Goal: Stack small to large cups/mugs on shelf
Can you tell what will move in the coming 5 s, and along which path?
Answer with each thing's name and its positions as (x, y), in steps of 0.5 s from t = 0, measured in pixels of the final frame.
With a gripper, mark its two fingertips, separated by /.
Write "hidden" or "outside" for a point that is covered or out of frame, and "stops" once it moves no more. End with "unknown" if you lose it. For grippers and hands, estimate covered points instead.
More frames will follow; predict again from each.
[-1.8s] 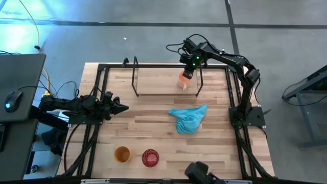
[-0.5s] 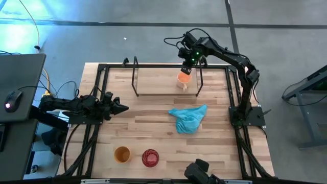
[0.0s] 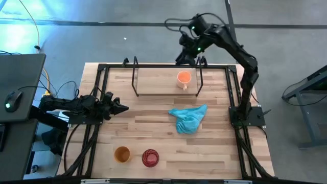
robot's left gripper: (129, 109)/(129, 109) (129, 108)/(129, 109) (129, 108)/(129, 109) (125, 99)/(124, 99) (124, 99)/(124, 99) (124, 99)/(124, 99) (124, 99)/(124, 99) (125, 107)/(125, 107) (130, 118)/(130, 118) (142, 133)/(142, 133) (146, 139)/(146, 139)
robot's right gripper: (176, 65)/(176, 62) (180, 64)/(176, 59) (188, 70)/(182, 63) (197, 73)/(190, 67) (230, 72)/(226, 63) (236, 73)/(232, 65) (221, 84)/(217, 77) (212, 86)/(209, 80) (207, 88)/(205, 82) (198, 89)/(197, 84) (196, 91)/(196, 86)

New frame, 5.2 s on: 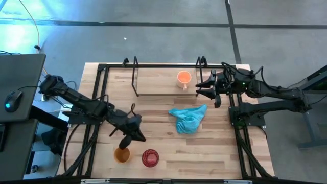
translucent red cup: (150, 158) (150, 158) (150, 158) (150, 158) (150, 158) (150, 158) (150, 158) (152, 153) (154, 148) (157, 133) (162, 110)
robot's left gripper: (146, 141)/(145, 142) (147, 146)/(147, 146) (149, 147)/(149, 148) (149, 146)/(149, 151) (149, 145)/(149, 150) (149, 145)/(149, 150) (149, 148)/(149, 154) (151, 145)/(152, 149) (153, 143)/(153, 143) (155, 127)/(155, 127) (160, 104)/(160, 104)
robot's right gripper: (196, 91)/(196, 86) (200, 91)/(199, 86) (205, 93)/(205, 88) (208, 94)/(207, 89) (208, 97)/(207, 92) stops

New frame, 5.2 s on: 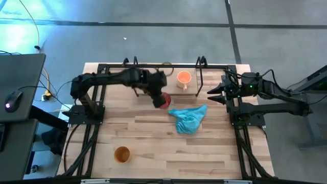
translucent red cup: (163, 101) (163, 84) (164, 82) (164, 77) stops
robot's left gripper: (161, 94)/(161, 94) (159, 77)/(159, 77) (160, 74)/(160, 74) (160, 71)/(160, 71) (160, 68)/(160, 68) (160, 70)/(160, 70) stops

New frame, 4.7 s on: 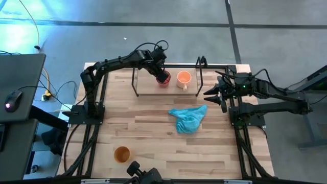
robot's left gripper: (160, 73)/(160, 73) (161, 73)/(161, 73) (161, 71)/(163, 73) (161, 68)/(164, 71) (152, 72)/(155, 75) (136, 90)/(137, 94) (132, 113)/(132, 119) (126, 131)/(126, 138) (123, 142)/(123, 148) stops
robot's right gripper: (204, 99)/(204, 94) (204, 99)/(204, 95) (204, 99)/(204, 95) (204, 100)/(204, 96) (204, 100)/(204, 96) (209, 97)/(208, 92) (228, 90)/(226, 84) (247, 95)/(245, 89) (252, 95)/(249, 90) stops

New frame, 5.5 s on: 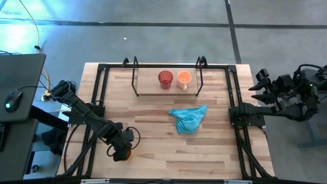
tan cup: (125, 153) (135, 140) (143, 118) (146, 97) (149, 82) (148, 78) (149, 78) (149, 79) (148, 79) (148, 80) (149, 81)
robot's left gripper: (124, 146)/(124, 146) (133, 133)/(133, 133) (139, 112)/(139, 112) (141, 90)/(141, 91) (146, 76)/(146, 76) (144, 70)/(144, 70) (146, 71)/(146, 71) (144, 71)/(144, 71) stops
robot's right gripper: (250, 96)/(248, 90) (250, 97)/(247, 91) (248, 97)/(245, 92) (230, 101)/(228, 96) (224, 104)/(222, 99) stops

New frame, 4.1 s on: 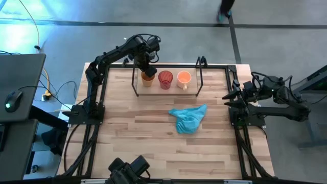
robot's left gripper: (144, 71)/(144, 71) (143, 73)/(143, 73) (144, 73)/(144, 73) (143, 72)/(146, 74) (144, 73)/(144, 73) (144, 72)/(144, 72) (144, 71)/(144, 71) (143, 71)/(145, 72) (142, 68)/(144, 71) (145, 65)/(147, 68) (161, 103)/(160, 110)

